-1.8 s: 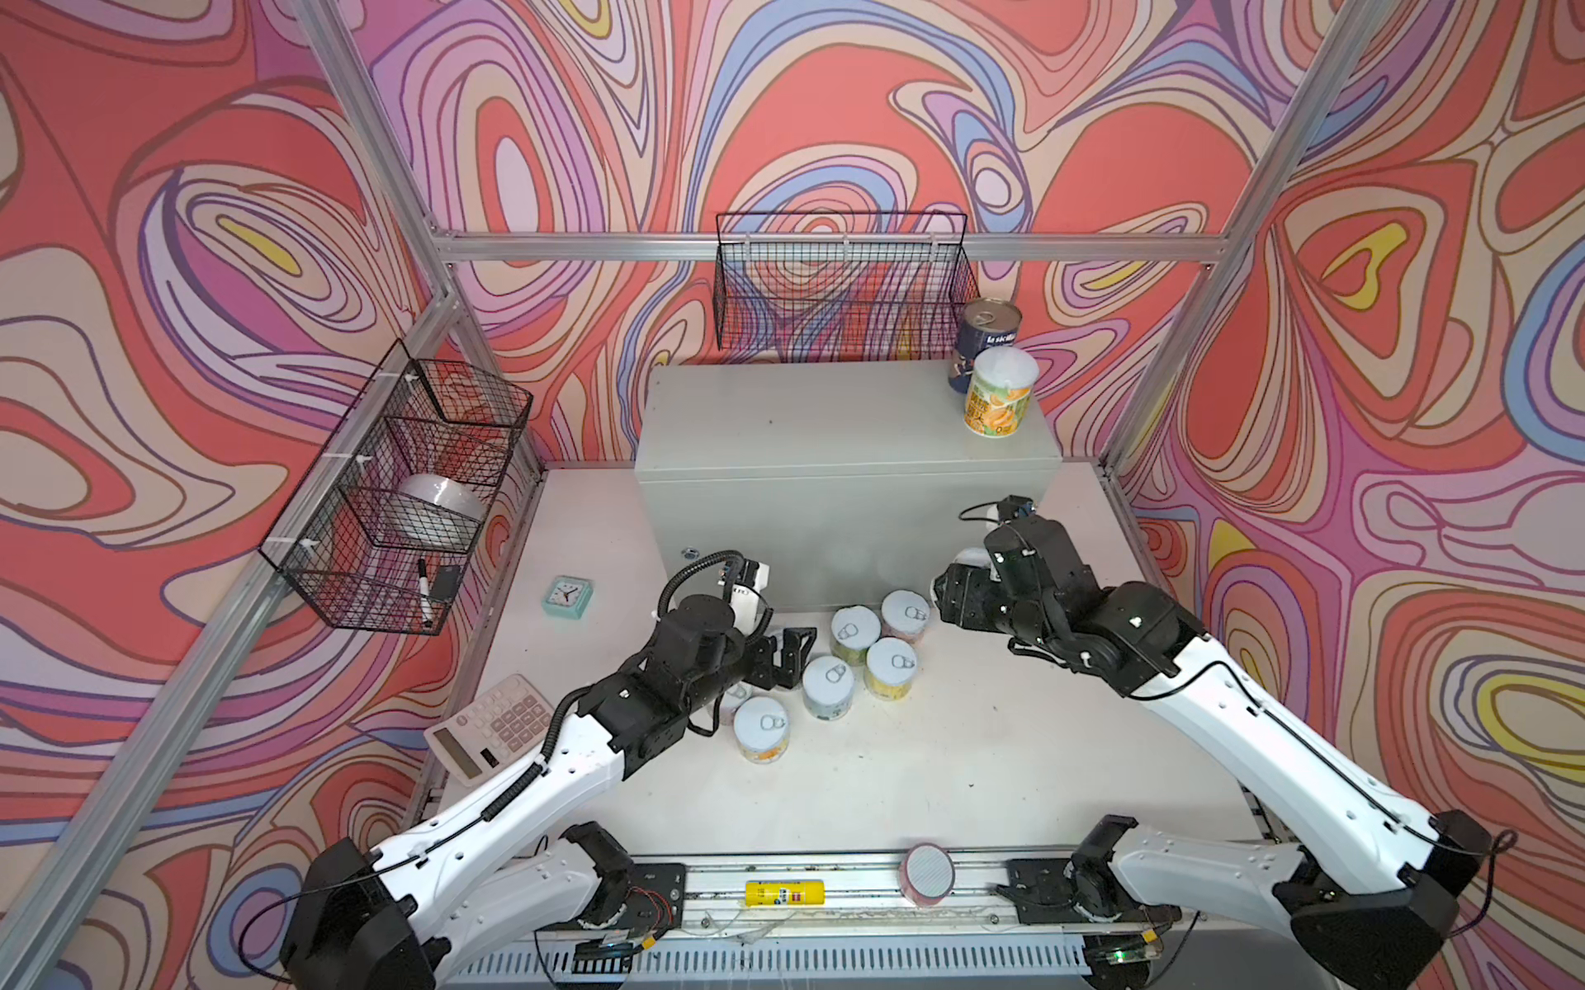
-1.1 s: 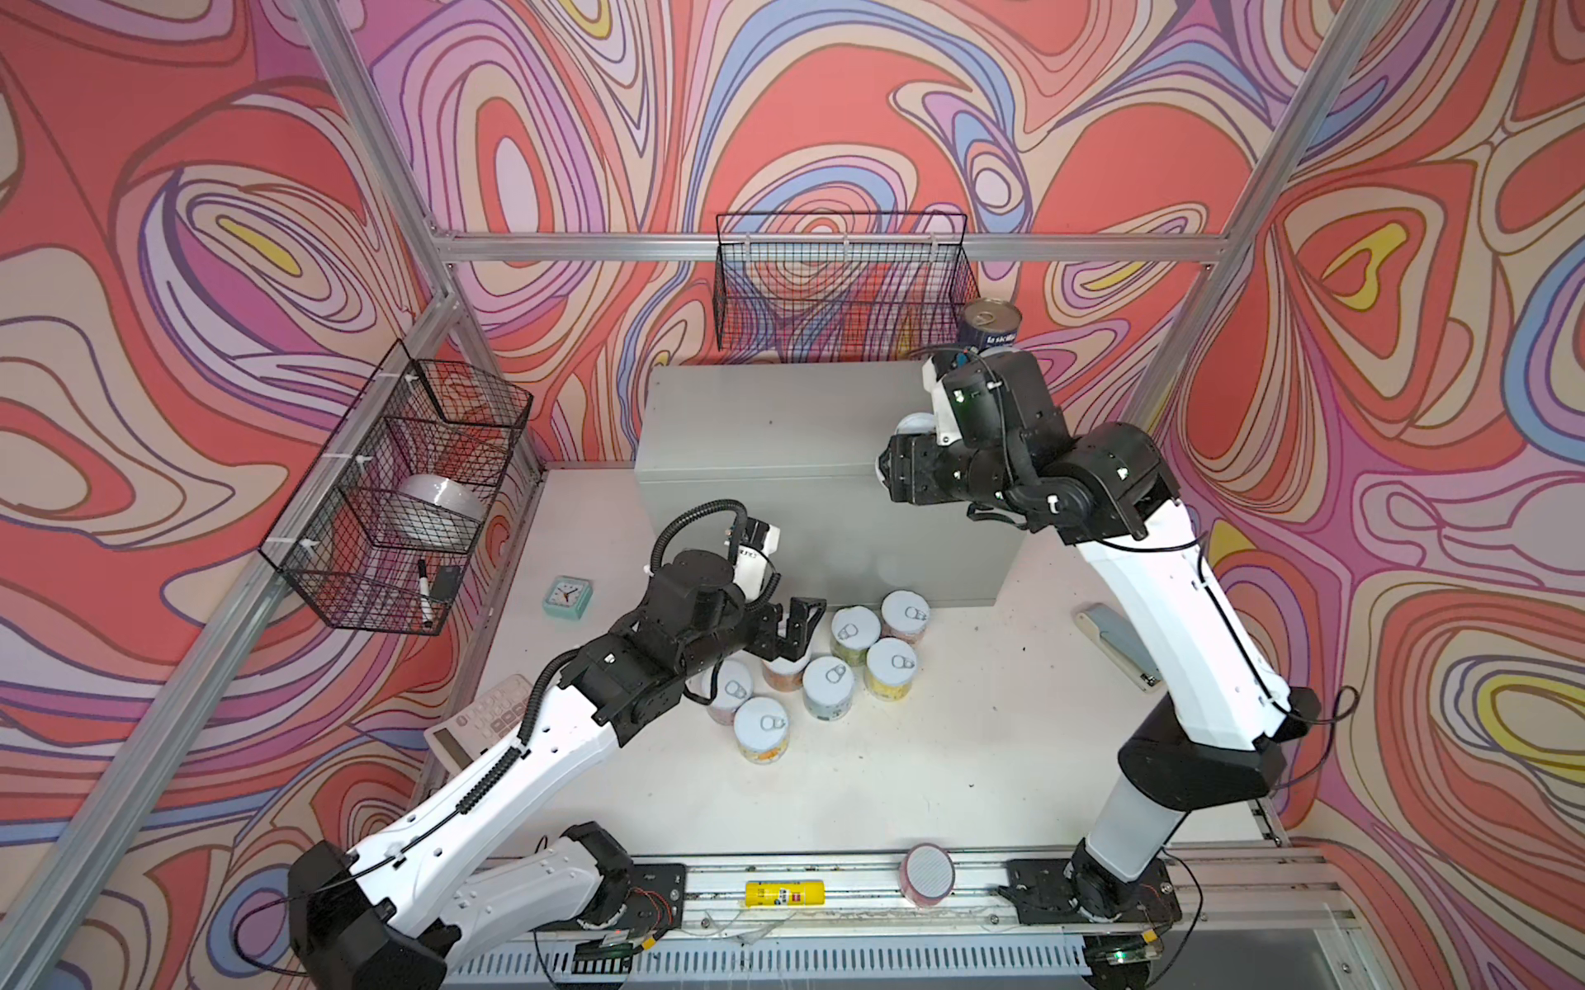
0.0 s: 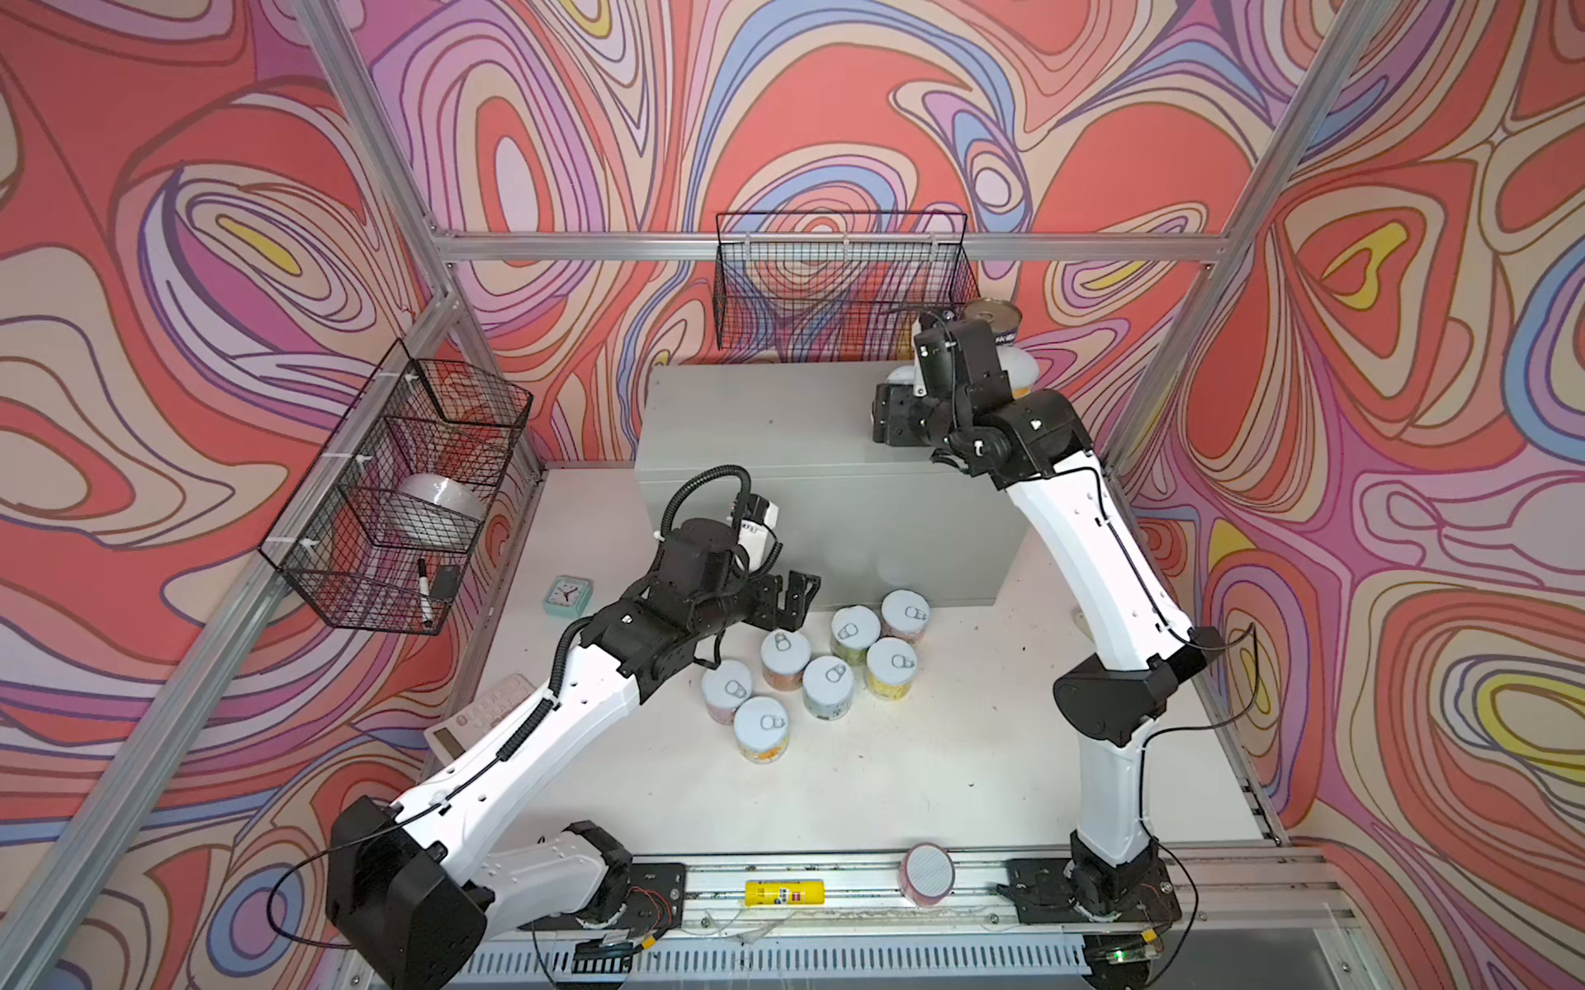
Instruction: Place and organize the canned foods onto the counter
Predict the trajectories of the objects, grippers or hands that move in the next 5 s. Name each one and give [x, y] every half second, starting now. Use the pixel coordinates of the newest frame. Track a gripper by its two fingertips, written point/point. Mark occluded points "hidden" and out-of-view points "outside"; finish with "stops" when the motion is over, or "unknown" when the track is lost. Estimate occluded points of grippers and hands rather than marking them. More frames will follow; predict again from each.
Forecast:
white and teal can: [909, 406] [906, 411] [906, 411] [906, 411] [906, 411] [906, 411] [906, 406] [908, 395] [913, 384] [919, 373] [921, 366]
robot's left gripper: [761, 565]/[818, 583] [764, 559]/[820, 575] [762, 556]/[819, 572] [760, 535]/[820, 552] [775, 425]/[840, 447] [838, 423]/[892, 444] [865, 404]/[908, 420] [871, 403]/[913, 418] [884, 387]/[924, 400] [894, 373]/[932, 384] [891, 367]/[942, 380]
robot's right gripper: [877, 407]/[930, 407] [874, 406]/[933, 408] [869, 395]/[935, 396] [904, 358]/[973, 355] [892, 564]/[939, 532] [902, 612]/[940, 586] [911, 609]/[949, 588] [910, 612]/[953, 592] [915, 612]/[959, 593] [917, 601]/[963, 582] [911, 598]/[958, 579]

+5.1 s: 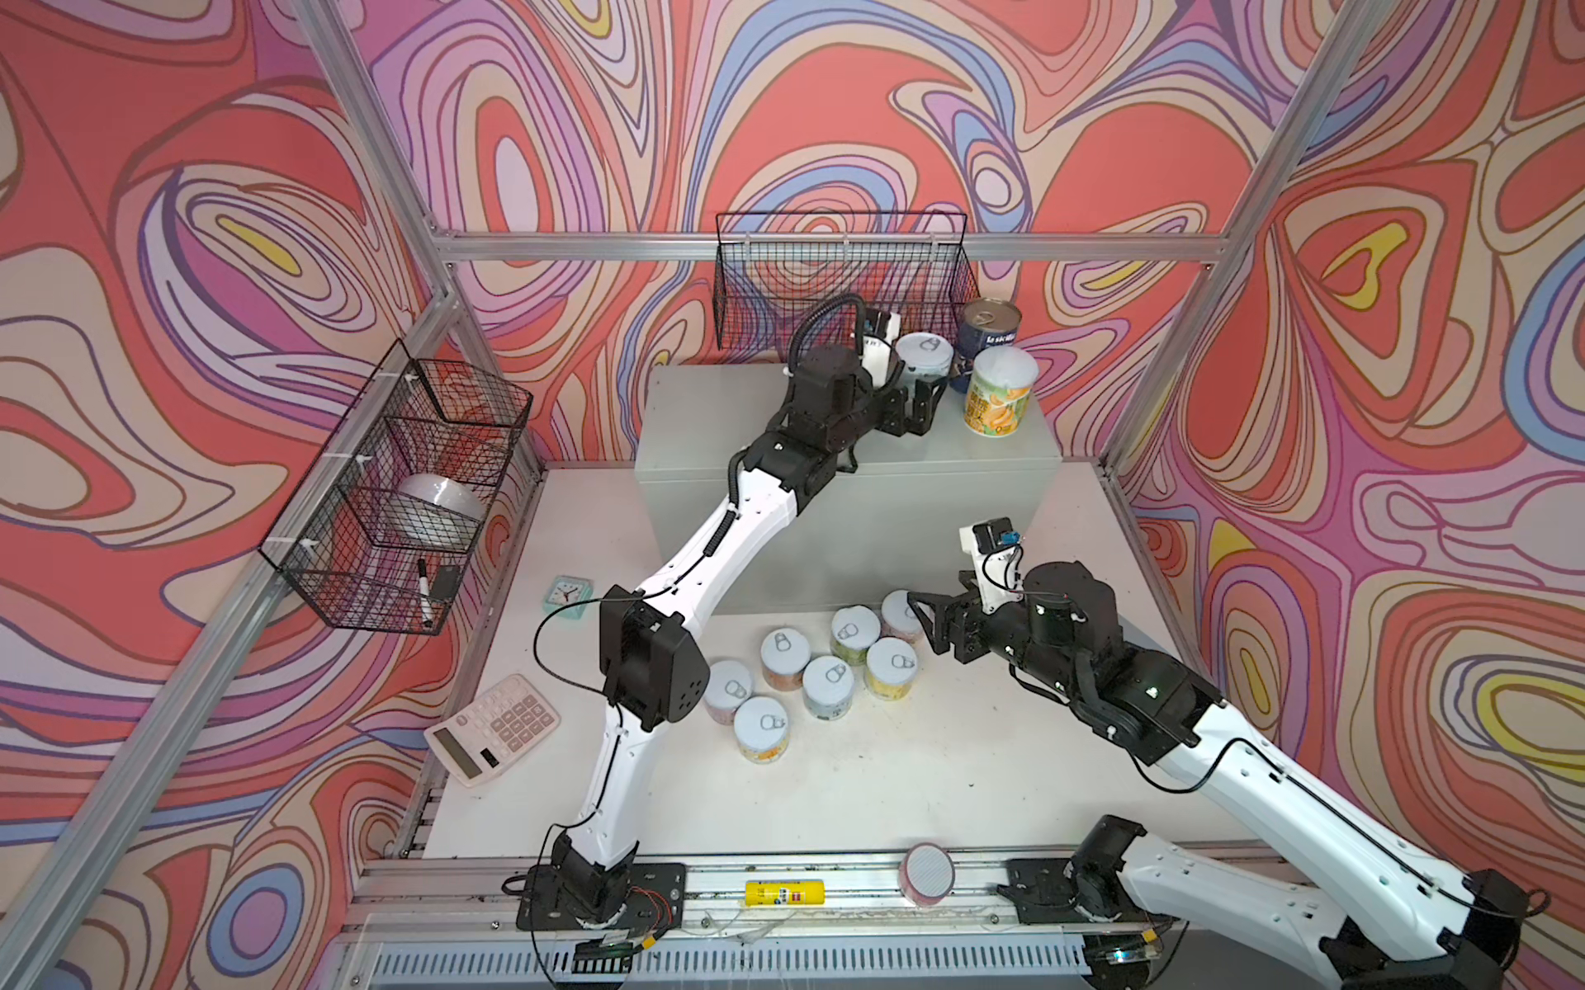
small yellow-orange fruit can: [760, 728] [760, 728] [760, 728] [760, 728] [760, 728] [760, 728] [760, 728] [764, 728] [768, 728] [766, 698] [795, 562]
robot's left gripper: [886, 366]/[945, 382] [832, 372]/[899, 399] [788, 493]/[859, 532] [728, 655]/[794, 685] [713, 718]/[777, 741] [719, 729]/[780, 751] [732, 726]/[791, 743] [741, 722]/[798, 738] [754, 715]/[795, 725] [743, 696]/[790, 709] [770, 542]/[827, 560]
robot's right gripper: [909, 597]/[956, 577] [901, 604]/[949, 584] [896, 621]/[953, 611] [904, 650]/[957, 648] stops

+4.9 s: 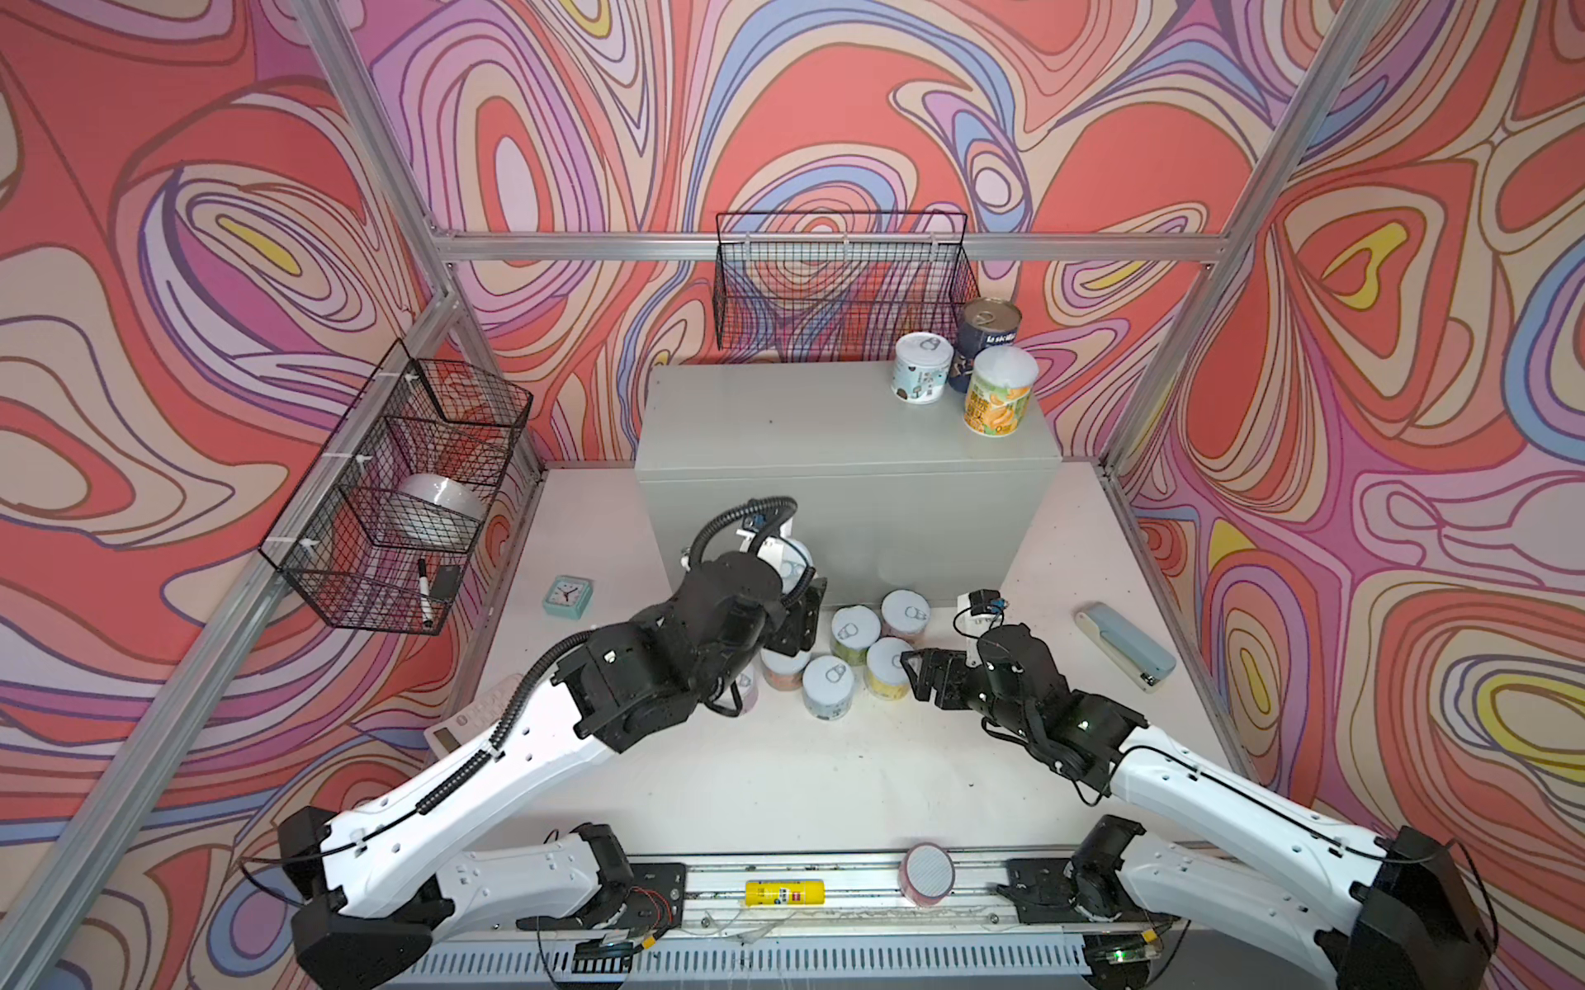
small yellow-orange fruit can: [785, 577] [835, 505] [890, 445] [898, 418] stops
robot's left gripper: [765, 567]/[822, 584] [808, 505]/[863, 532] [860, 432]/[913, 459] [871, 410]/[922, 434] [875, 415]/[923, 438] [877, 403]/[926, 423] [879, 398]/[928, 418] [880, 375]/[945, 400] [865, 356]/[927, 381] [841, 396]/[864, 405] [846, 413]/[869, 420]
robot's right gripper: [902, 657]/[950, 659] [906, 648]/[953, 653] [901, 644]/[947, 650] [895, 640]/[941, 645] [886, 640]/[933, 645] [881, 642]/[927, 645] [877, 639]/[924, 642] [874, 638]/[920, 640] [870, 628]/[916, 630] stops

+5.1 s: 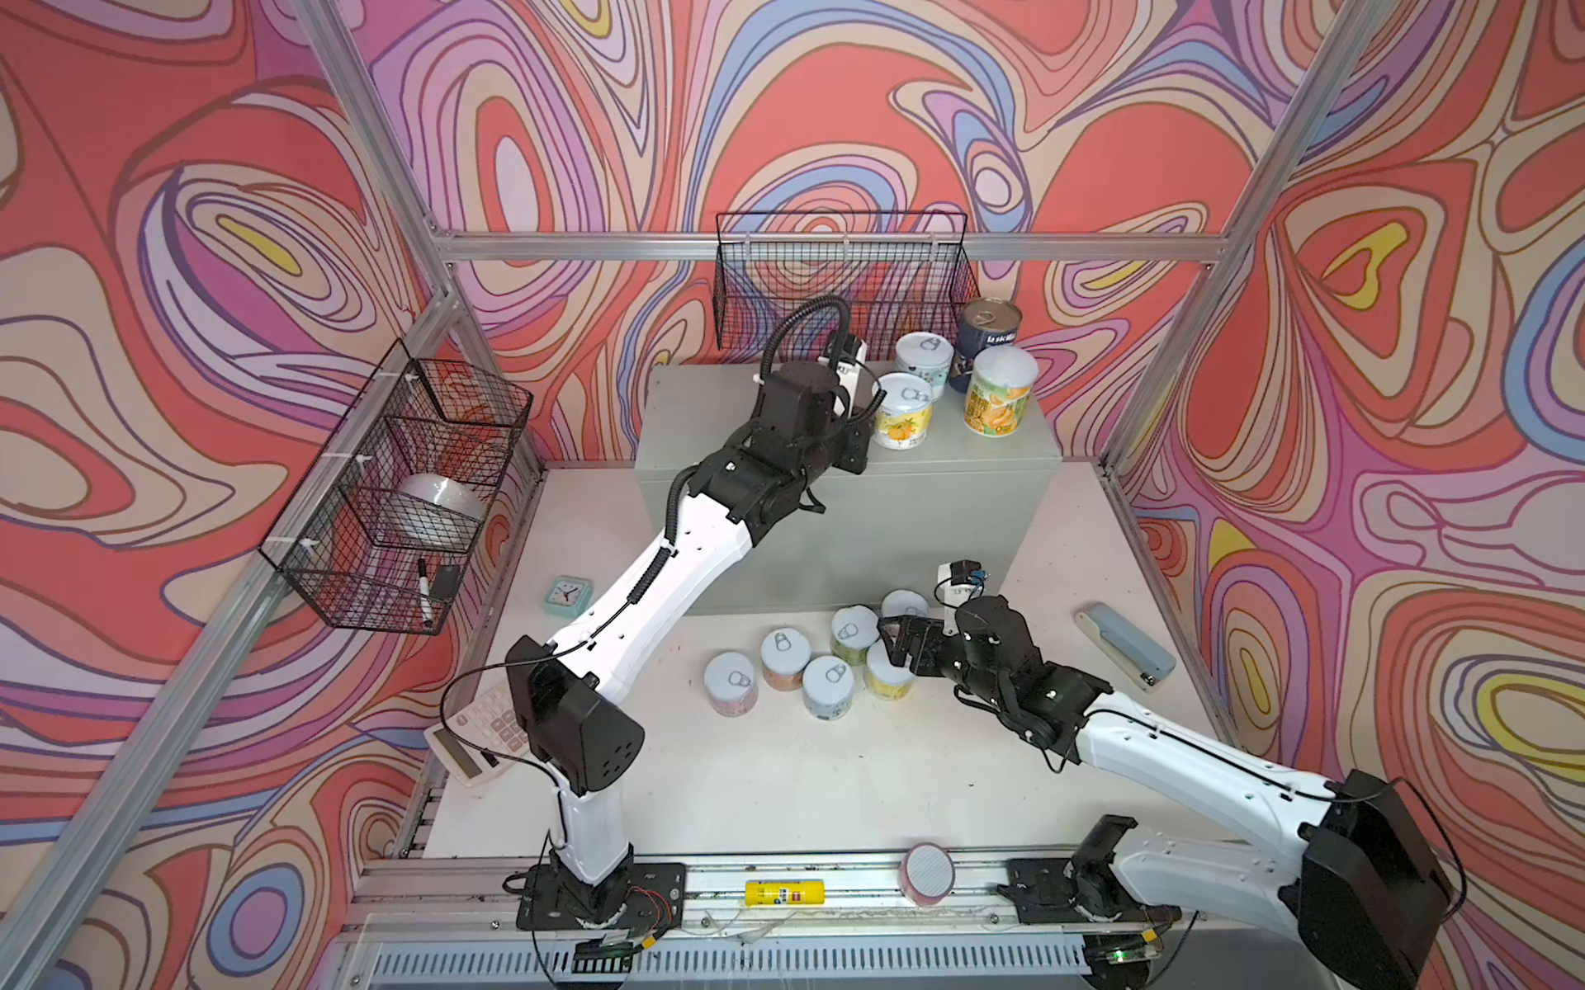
small yellow-orange fruit can: [901, 411] [915, 408] [921, 408] [932, 406] stops
robot's left gripper: [848, 407]/[872, 415] [862, 407]/[884, 414] [872, 406]/[892, 412] [884, 406]/[904, 412] [813, 396]/[882, 417] [723, 480]/[797, 502] [696, 569]/[767, 588] [703, 569]/[772, 587] [717, 606]/[782, 625] [694, 686]/[757, 697] [702, 696]/[762, 704]
robot's right gripper: [879, 623]/[925, 627] [881, 625]/[927, 630] [880, 628]/[926, 632] [879, 629]/[926, 634] [882, 630]/[930, 633] [900, 629]/[950, 631] [912, 615]/[966, 616] [1038, 473]/[1103, 494] [1006, 512]/[1063, 524] [938, 601]/[988, 603] [917, 607]/[966, 612]

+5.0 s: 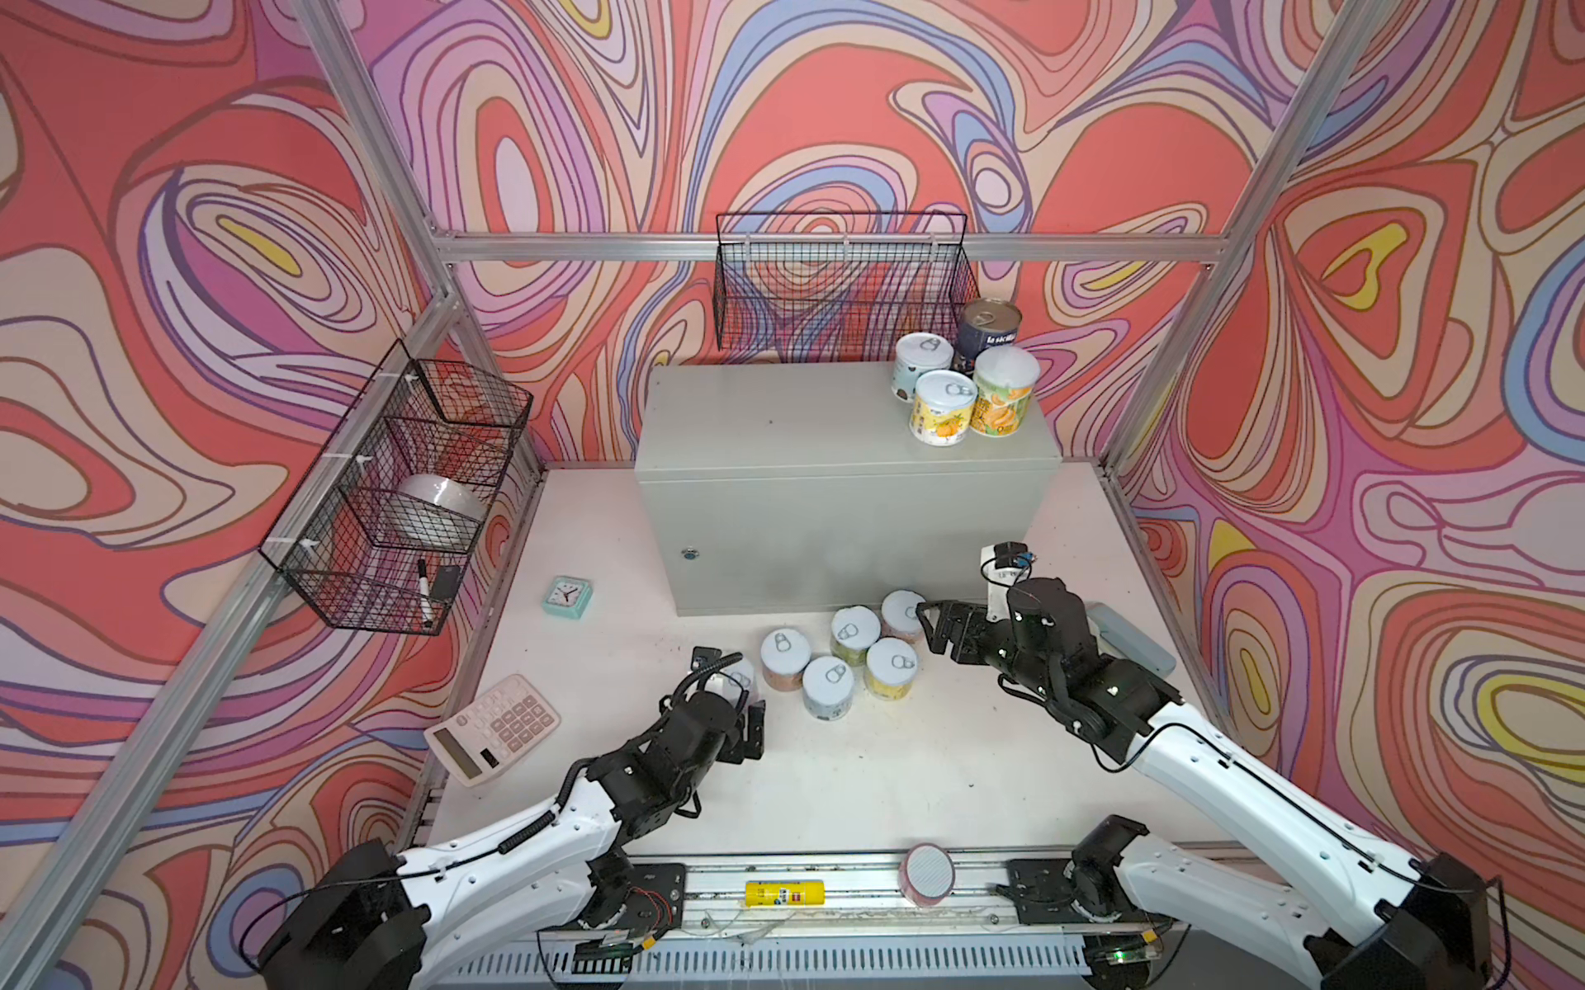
pink can: [728, 683] [733, 691] [728, 688] [727, 688] [720, 666] [734, 583] [774, 483] [821, 420] [846, 395] stops
robot's left gripper: [701, 695]/[762, 704] [710, 692]/[764, 696] [699, 685]/[758, 684] [703, 679]/[754, 677] [701, 676]/[746, 676] [690, 565]/[745, 568] [739, 445]/[797, 459] [806, 431]/[855, 444] [831, 390]/[880, 402] stops

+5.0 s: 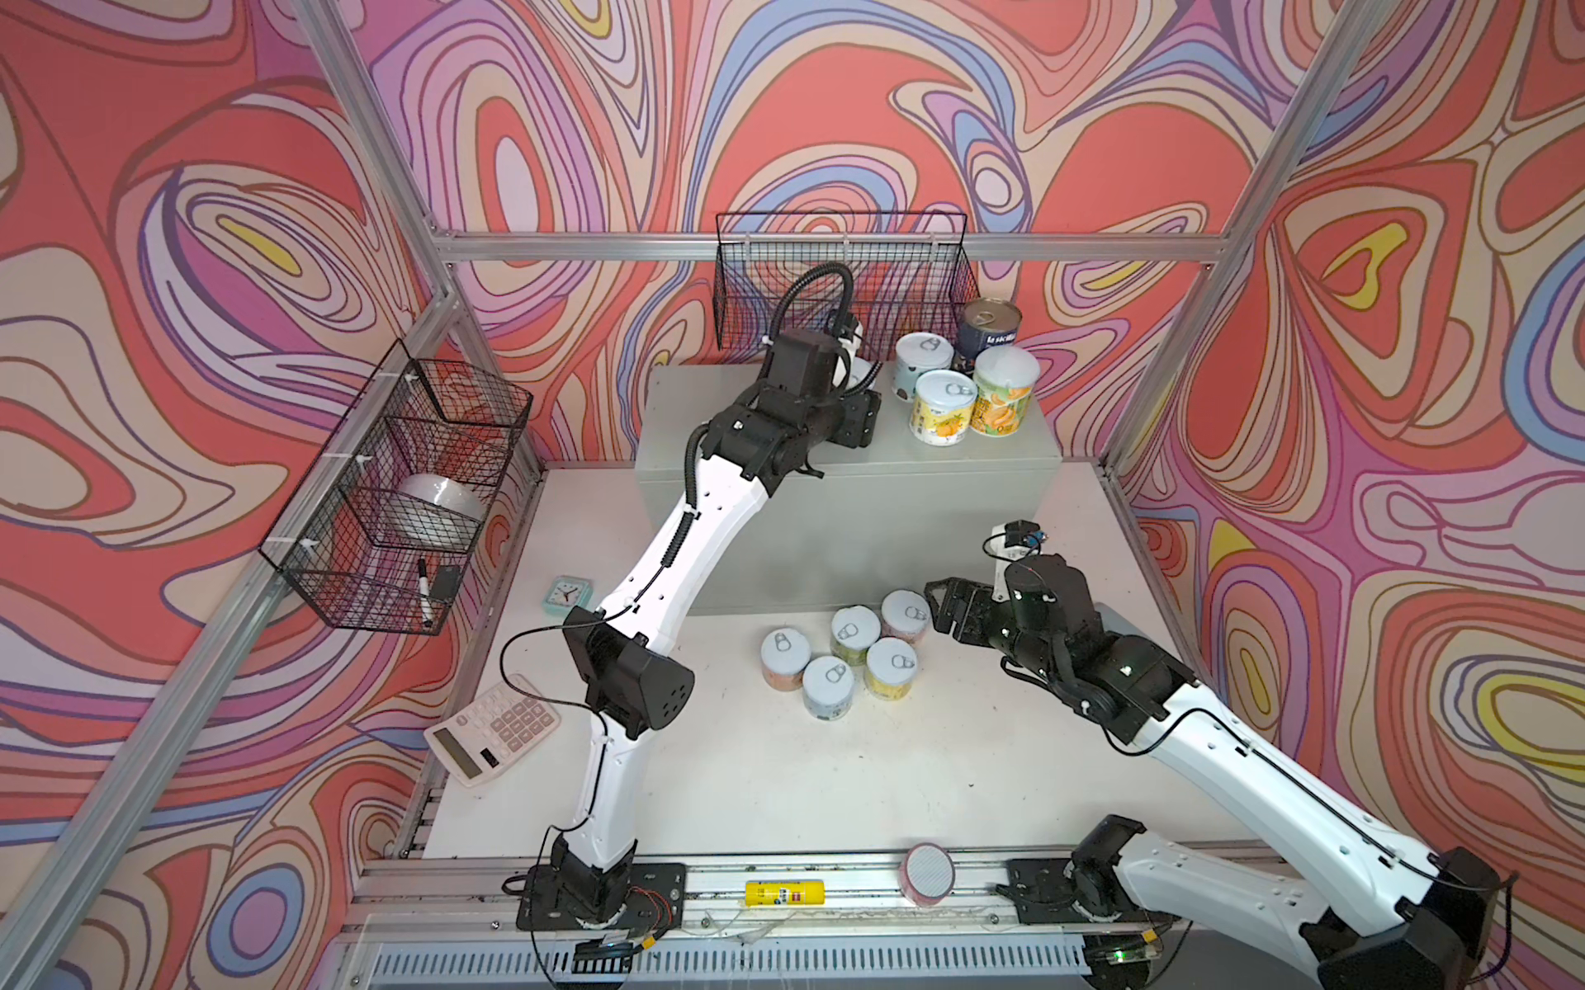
pink can: [844, 396] [844, 396] [844, 396] [844, 396] [845, 395] [847, 391] [856, 382] [866, 374] stops
robot's left gripper: [828, 389]/[876, 402] [817, 370]/[883, 388] [803, 346]/[870, 364] [775, 384]/[815, 394] [801, 410]/[837, 419] [820, 405]/[846, 412] [834, 397]/[859, 404] [846, 387]/[871, 394] [853, 383]/[878, 390] [831, 379]/[888, 394] [746, 402]/[821, 425]

